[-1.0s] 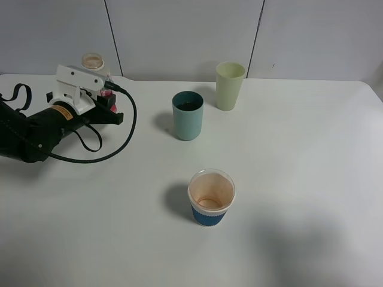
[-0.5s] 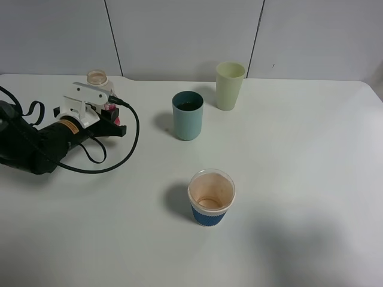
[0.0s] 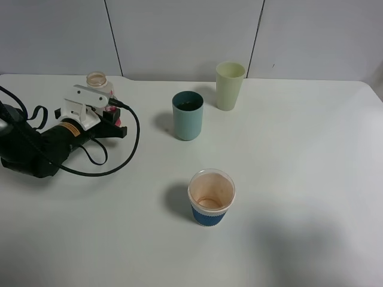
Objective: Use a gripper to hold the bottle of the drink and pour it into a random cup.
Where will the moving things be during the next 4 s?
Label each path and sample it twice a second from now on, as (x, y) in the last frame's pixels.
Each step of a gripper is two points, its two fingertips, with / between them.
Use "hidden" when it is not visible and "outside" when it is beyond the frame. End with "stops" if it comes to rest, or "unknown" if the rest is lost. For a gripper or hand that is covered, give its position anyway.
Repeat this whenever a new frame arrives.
black gripper: (125, 132)/(116, 112) (117, 118)/(114, 99) (99, 93)/(98, 70) (58, 73)/(60, 40) outside outside outside outside outside

